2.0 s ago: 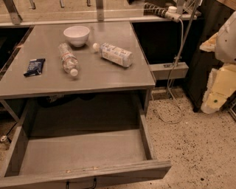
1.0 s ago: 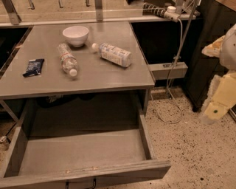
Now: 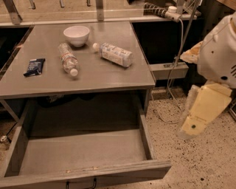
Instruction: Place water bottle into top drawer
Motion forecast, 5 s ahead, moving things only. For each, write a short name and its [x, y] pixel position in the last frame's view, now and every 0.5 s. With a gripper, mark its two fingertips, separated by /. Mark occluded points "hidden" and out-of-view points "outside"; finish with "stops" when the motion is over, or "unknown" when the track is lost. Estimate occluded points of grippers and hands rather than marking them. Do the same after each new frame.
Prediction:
robot gripper: [184, 137]/[181, 57] [151, 121]/[159, 51] [118, 105]/[137, 45] [111, 102]/[131, 43] [96, 97]/[117, 40] [74, 85]/[98, 33] [69, 81]/[94, 31] [56, 70]/[88, 30] [49, 62]/[88, 30] [49, 63]/[87, 32] [47, 65]/[84, 35]

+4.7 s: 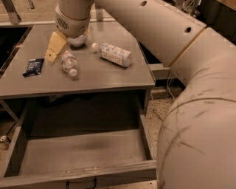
robot gripper: [49, 64]/[87, 33] [46, 66]/[82, 36] [42, 67]/[78, 40] [43, 67]/[79, 40] [46, 66]/[82, 43] [48, 70]/[84, 47] [51, 74]/[85, 52] [57, 74]/[82, 55] [62, 72]/[78, 58] [64, 72]/[78, 59] [66, 72]/[79, 59]

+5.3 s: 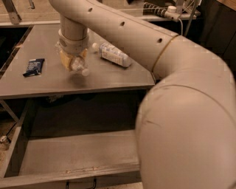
clear water bottle with red and white label: [72, 58] [76, 69] [78, 76] [80, 87] [81, 90] [83, 103] [83, 128] [83, 140] [83, 145] [80, 141] [79, 141]
robot gripper: [70, 70]/[84, 58] [73, 81]/[88, 68] [74, 88]/[90, 75] [75, 99]/[93, 85] [76, 103]/[94, 89] [76, 117]/[95, 103] [76, 141]/[96, 128] [77, 152]/[95, 140] [76, 156]/[94, 145] [74, 153]/[91, 142] [73, 152]/[90, 142]

